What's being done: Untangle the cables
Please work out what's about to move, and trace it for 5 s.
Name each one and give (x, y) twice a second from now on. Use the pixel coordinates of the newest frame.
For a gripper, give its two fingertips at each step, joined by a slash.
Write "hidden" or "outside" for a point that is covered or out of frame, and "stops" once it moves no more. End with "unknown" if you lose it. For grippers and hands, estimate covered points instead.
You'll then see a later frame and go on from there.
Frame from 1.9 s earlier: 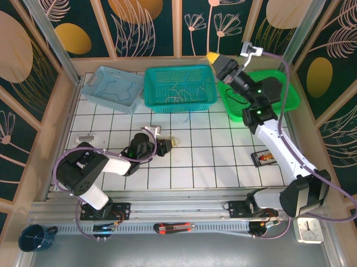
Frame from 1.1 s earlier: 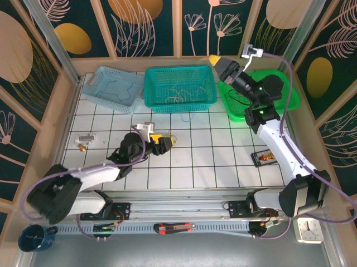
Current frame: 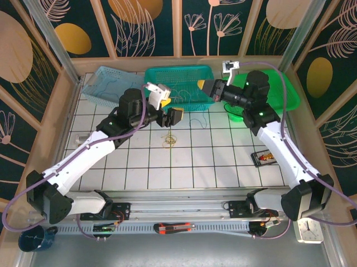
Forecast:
blue cable: (199, 113) (180, 122) (181, 125) (130, 72) (121, 77) (113, 81) (104, 85) (104, 87) stops
robot's left gripper: (170, 101)/(183, 110) (179, 106)/(186, 113) (182, 108)/(182, 108) (141, 69)/(141, 69) (114, 50)/(114, 50) (106, 77)/(115, 73) (99, 67)/(114, 59) (132, 127)/(144, 120) (129, 137)/(140, 129) (118, 140)/(127, 130) (118, 141)/(127, 131)
robot's right gripper: (199, 83)/(199, 83) (183, 92)/(183, 92) (179, 94)/(182, 93) (194, 94)/(201, 94) (193, 110)/(200, 110) (189, 115)/(198, 115) (182, 125)/(192, 124) (175, 136)/(185, 134) (163, 131)/(170, 129) (155, 133)/(161, 130) (160, 131)/(168, 129)

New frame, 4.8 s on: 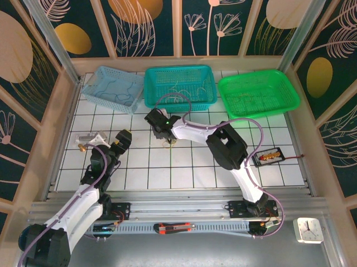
yellow cable: (170, 140) (170, 140) (171, 138) (174, 133) (174, 133) (171, 133) (170, 126) (174, 113) (188, 101) (204, 97) (219, 98)
yellow cable: (171, 140) (171, 140) (172, 139) (175, 137) (175, 139) (175, 144) (176, 147) (177, 148) (179, 150) stops
yellow cable: (171, 141) (171, 141) (172, 140) (175, 138) (174, 141) (175, 146) (175, 149) (175, 149) (175, 151) stops
robot's left gripper: (118, 141)/(127, 131) (118, 142)/(127, 132) (120, 141)/(130, 132) (130, 136)/(142, 133) (153, 136)/(167, 140) (167, 134)/(178, 140) (171, 136)/(179, 140) (167, 137)/(173, 140) (166, 141)/(171, 143) (161, 135)/(176, 140) (161, 129)/(176, 132)
robot's right gripper: (160, 131)/(167, 129) (160, 131)/(167, 129) (162, 128)/(162, 128) (169, 112)/(169, 112) (167, 113)/(167, 113) (163, 119)/(163, 119) (161, 108)/(161, 108) (165, 100)/(165, 100) (180, 83)/(180, 83) (228, 64)/(228, 64) (252, 74)/(255, 77)

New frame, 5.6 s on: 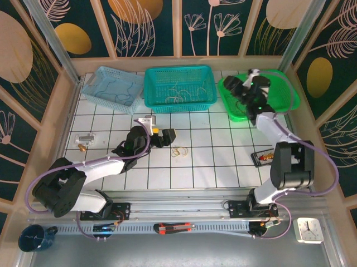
yellow cable: (180, 151) (180, 151) (180, 151) (180, 150) (180, 147) (180, 144) (180, 140) (181, 137) (186, 130) (208, 111) (230, 91)
yellow cable: (176, 152) (176, 152) (176, 152) (176, 151) (177, 149) (177, 147) (177, 144) (177, 141) (176, 138) (169, 137) (162, 136)
robot's left gripper: (159, 130)/(174, 130) (145, 127)/(159, 123) (151, 134)/(164, 131) (170, 138)/(180, 141) (173, 145)/(180, 148) (178, 146)/(178, 146) (177, 132)/(177, 132) (176, 130)/(176, 130) (176, 131)/(176, 131) (155, 127)/(155, 127) (155, 128)/(155, 128)
robot's right gripper: (226, 79)/(232, 84) (186, 129)/(194, 130) (187, 146)/(193, 146) (201, 136)/(207, 138) (200, 137)/(206, 138) (197, 135)/(203, 137) (193, 133)/(199, 135) (188, 139)/(192, 140) (187, 133)/(187, 133) (223, 116)/(223, 116) (236, 93)/(236, 93)

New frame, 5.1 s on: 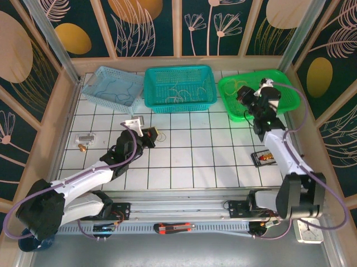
yellow cable: (234, 87) (240, 96) (245, 103) stops
yellow cable: (161, 136) (163, 136) (166, 136) (167, 135) (168, 134) (172, 129) (180, 123) (205, 112) (225, 104) (242, 100) (245, 102)
robot's left gripper: (155, 128)/(155, 128) (158, 129)/(158, 129) (161, 127)/(161, 127) (161, 125)/(161, 125) (161, 124)/(161, 124) (161, 124)/(161, 124) (161, 124)/(161, 124) (158, 127)/(158, 127) (158, 128)/(160, 128) (151, 129)/(165, 128) (136, 121)/(153, 119)
robot's right gripper: (241, 89)/(241, 89) (249, 90)/(255, 98) (208, 100)/(215, 104) (175, 133)/(182, 134) (168, 135)/(172, 136) (183, 127)/(183, 127) (193, 123)/(193, 123) (215, 109)/(215, 109) (242, 93)/(242, 93) (252, 84)/(260, 92) (238, 88)/(254, 97)

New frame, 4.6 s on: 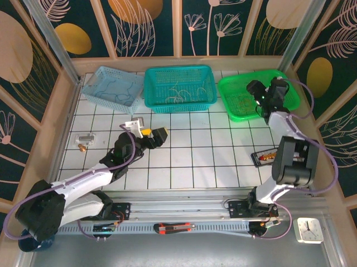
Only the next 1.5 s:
robot's left gripper: (150, 130)/(165, 128) (126, 111)/(145, 109) (96, 114)/(118, 109) (93, 131)/(113, 126)
robot's right gripper: (251, 85)/(260, 94) (238, 91)/(255, 98) (249, 108)/(269, 115) (243, 125)/(262, 130)

